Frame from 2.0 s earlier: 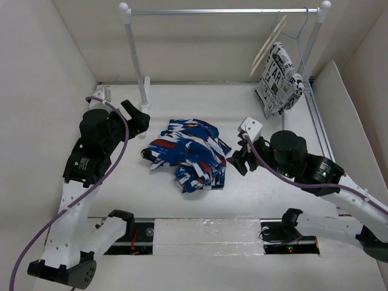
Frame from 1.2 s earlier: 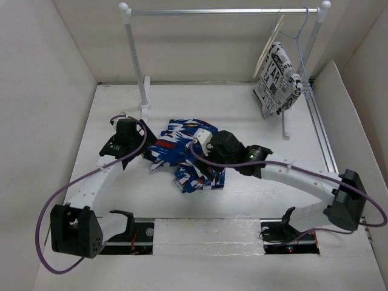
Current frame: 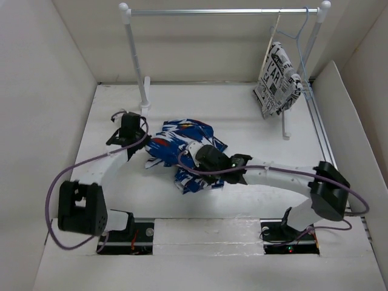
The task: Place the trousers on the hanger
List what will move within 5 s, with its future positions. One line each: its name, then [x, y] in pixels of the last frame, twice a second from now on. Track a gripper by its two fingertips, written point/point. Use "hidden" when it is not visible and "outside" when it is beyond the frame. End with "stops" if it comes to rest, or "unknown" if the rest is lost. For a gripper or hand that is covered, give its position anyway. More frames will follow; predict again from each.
blue patterned trousers: [187, 155] [177, 152] [192, 162] [195, 162] [197, 162] [198, 163] [203, 166] [205, 167] [204, 165] [201, 161] [201, 161]
robot's left gripper: [146, 139]/[147, 137] [91, 88]/[92, 87] [134, 111]/[151, 102] [137, 135]/[148, 131] [136, 168]/[154, 158] [139, 177]/[153, 164] [147, 178]/[156, 170] [157, 185]/[163, 182] [147, 151]/[148, 150] [111, 113]/[130, 105] [112, 136]/[127, 128]
robot's right gripper: [203, 175]/[203, 175] [230, 122]/[230, 122] [251, 120]/[259, 117] [244, 154]/[244, 154] [211, 200]/[219, 186] [225, 189]/[225, 189] [234, 187]/[247, 179] [223, 181]/[234, 172] [224, 178]/[235, 169] [223, 170]/[237, 158] [225, 170]/[228, 167]

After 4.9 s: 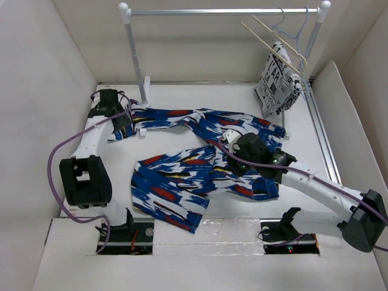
blue patterned trousers: [201, 161] [201, 161] [201, 161] [201, 161] [201, 161] [199, 159] [199, 159] [199, 159] [209, 161] [230, 156] [230, 156]
robot's left gripper: [108, 134]/[124, 126] [124, 134]/[135, 130] [131, 132]/[136, 130] [130, 134]/[131, 133] [127, 124]/[129, 123] [100, 105]/[101, 104] [101, 126]/[115, 112] [168, 145]/[185, 140] [154, 149]/[172, 143] [149, 159]/[169, 154] [206, 192]/[225, 201]
robot's right gripper: [227, 169]/[228, 168] [223, 174]/[228, 170] [223, 176]/[227, 172] [223, 175]/[227, 170] [226, 170]/[232, 164] [243, 162]/[256, 154] [266, 161]/[284, 163] [267, 146]/[278, 152] [282, 144]/[283, 144] [297, 128]/[312, 137] [254, 165]/[259, 165]

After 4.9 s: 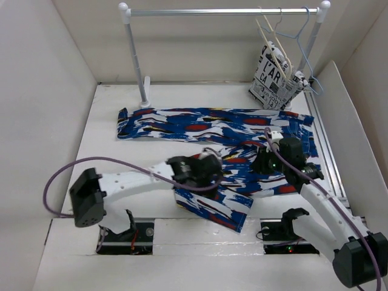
blue patterned trousers: [230, 156] [230, 156] [230, 154] [229, 152] [222, 152] [216, 152] stops
robot's left gripper: [194, 188]/[213, 196] [241, 206]/[256, 219] [245, 208]/[246, 209] [191, 171]/[193, 171] [109, 155]/[110, 153] [78, 167]/[89, 147] [116, 129]/[134, 120] [119, 129]/[126, 126] [94, 136]/[98, 132] [93, 159]/[106, 143] [111, 159]/[111, 158]
robot's right gripper: [250, 165]/[253, 164] [269, 111]/[278, 110] [255, 128]/[262, 126] [250, 140]/[258, 137] [246, 149]/[254, 147] [244, 154]/[253, 150] [238, 160]/[245, 156] [232, 159]/[240, 154] [231, 157]/[240, 151] [236, 162]/[236, 162] [240, 158]/[240, 158]

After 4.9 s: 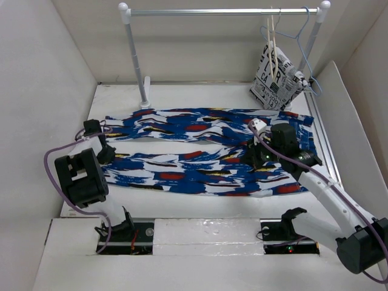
blue patterned trousers: [213, 152] [213, 149] [213, 148] [213, 148] [215, 148] [217, 148] [216, 148] [216, 142] [213, 130] [212, 126] [212, 127]
robot's left gripper: [111, 162]/[112, 160] [106, 145]/[109, 142] [86, 163]/[92, 150] [88, 165]/[90, 157] [103, 141]/[103, 140] [115, 122]/[115, 121] [110, 125]/[110, 124] [102, 132]/[103, 130] [89, 110]/[89, 109] [107, 104]/[107, 103] [85, 95]/[86, 93]
robot's right gripper: [239, 159]/[239, 159] [243, 155]/[246, 153] [242, 168]/[247, 164] [246, 173]/[254, 169] [269, 178]/[278, 183] [279, 185]/[284, 192] [276, 191]/[279, 196] [287, 176]/[287, 176] [303, 128]/[303, 128] [294, 102]/[309, 106] [281, 113]/[300, 119]

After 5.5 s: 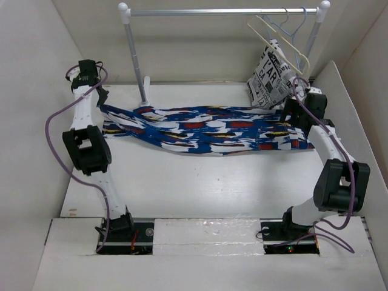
blue patterned trousers: [211, 129] [211, 129] [211, 129] [211, 129] [214, 133] [216, 137] [216, 137] [216, 137] [215, 134] stops
robot's left gripper: [101, 104]/[102, 103] [100, 101]/[101, 100] [97, 95]/[98, 94] [101, 101]/[102, 100] [100, 106]/[101, 105] [102, 107]/[103, 106] [103, 102]/[104, 101] [103, 103]/[104, 102] [92, 99]/[93, 97] [109, 110]/[110, 109] [96, 115]/[111, 103]
robot's right gripper: [281, 118]/[300, 123] [289, 130]/[299, 132] [292, 133]/[307, 143] [301, 145]/[311, 156] [310, 162]/[310, 162] [321, 142]/[322, 143] [311, 139]/[319, 144] [314, 143]/[314, 143] [322, 131]/[322, 131] [315, 125]/[315, 125] [308, 108]/[321, 117]

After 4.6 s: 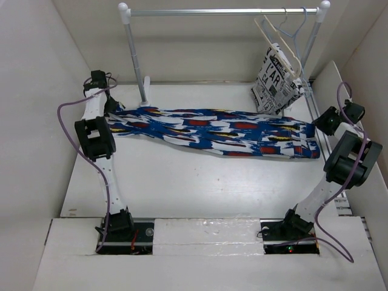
robot's left gripper: [109, 115]/[113, 111] [95, 116]/[109, 103] [109, 113]/[118, 104] [113, 111]/[114, 110] [103, 114]/[104, 113] [112, 113]/[113, 112] [102, 136]/[117, 124] [96, 145]/[109, 128] [96, 128]/[109, 111] [112, 126]/[113, 124] [113, 118]/[120, 107]
robot's right gripper: [313, 122]/[317, 126] [307, 109]/[320, 117] [266, 132]/[280, 134] [250, 149]/[265, 148] [239, 151]/[252, 148] [243, 146]/[256, 142] [235, 153]/[247, 149] [238, 153]/[249, 149] [233, 157]/[243, 152] [232, 157]/[242, 152] [229, 162]/[239, 156]

